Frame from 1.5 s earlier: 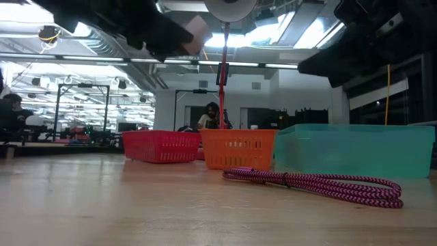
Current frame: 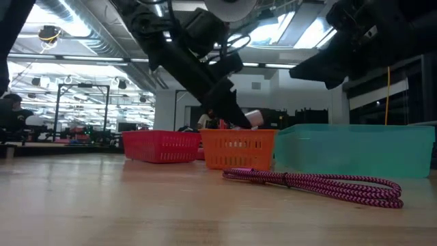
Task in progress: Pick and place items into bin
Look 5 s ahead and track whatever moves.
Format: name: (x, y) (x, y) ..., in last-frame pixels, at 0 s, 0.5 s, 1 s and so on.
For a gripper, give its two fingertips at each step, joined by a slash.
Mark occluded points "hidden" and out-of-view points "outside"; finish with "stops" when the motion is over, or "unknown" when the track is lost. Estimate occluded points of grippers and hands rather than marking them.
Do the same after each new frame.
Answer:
robot's left gripper: (245, 125)/(249, 127) (245, 128)/(249, 131) (248, 128)/(250, 130) (249, 127)/(252, 128) (249, 98)/(249, 97) (225, 74)/(224, 74) (185, 60)/(185, 60) (165, 57)/(165, 57) stops
robot's right gripper: (290, 78)/(290, 78) (291, 81)/(291, 81) (291, 81)/(291, 81) (291, 81)/(291, 81) (292, 83)/(291, 83) (292, 77)/(291, 78) (291, 74)/(291, 75) (282, 63)/(282, 63) (285, 65)/(285, 65) (305, 84)/(305, 84) (312, 82)/(309, 91)

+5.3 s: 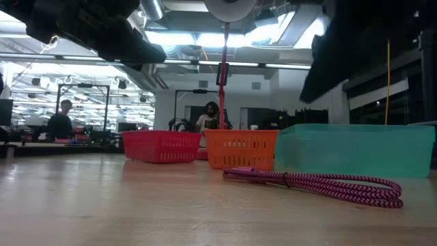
pink braided cable: (317, 187) (317, 187) (317, 187) (310, 185) (314, 159) (296, 84) (284, 33) (290, 18) (300, 26) (314, 48) (328, 70)
robot's left gripper: (164, 59)/(164, 59) (164, 61)/(164, 60) (164, 61)/(164, 60) (164, 61)/(164, 60) (164, 61)/(164, 60) (162, 65)/(162, 65) (161, 67)/(161, 66) (161, 67)/(160, 67) (161, 67)/(160, 67) (161, 68)/(160, 67) (165, 71)/(164, 71)
robot's right gripper: (311, 96)/(305, 108) (321, 187)/(318, 185) (315, 215)/(315, 207) (319, 216)/(319, 212) (329, 204)/(329, 204) (302, 91)/(302, 91) (289, 43)/(289, 43) (274, 5)/(274, 5) (277, 7)/(277, 7) (290, 36)/(290, 36) (326, 71)/(326, 71)

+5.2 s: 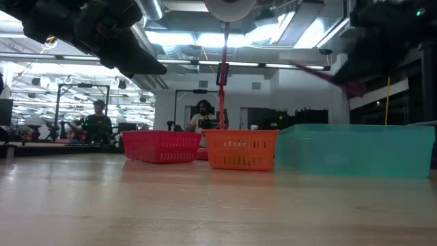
pink braided cable: (333, 79) (342, 99) (350, 118) hidden hidden hidden hidden hidden hidden hidden hidden
robot's left gripper: (166, 72)/(166, 72) (166, 72)/(166, 72) (166, 72)/(166, 72) (170, 66)/(170, 66) (171, 62)/(171, 62) (147, 50)/(147, 50) (128, 48)/(128, 48) (123, 60)/(123, 60) (123, 64)/(123, 64) (123, 65)/(123, 65) (122, 72)/(122, 72)
robot's right gripper: (333, 85)/(333, 85) (346, 117)/(346, 117) (343, 121)/(344, 122) (330, 113)/(332, 115) (319, 86)/(319, 86) (306, 89)/(306, 89) (303, 52)/(303, 52) (325, 39)/(325, 39) (351, 35)/(351, 35) (343, 55)/(343, 55) (340, 65)/(340, 65)

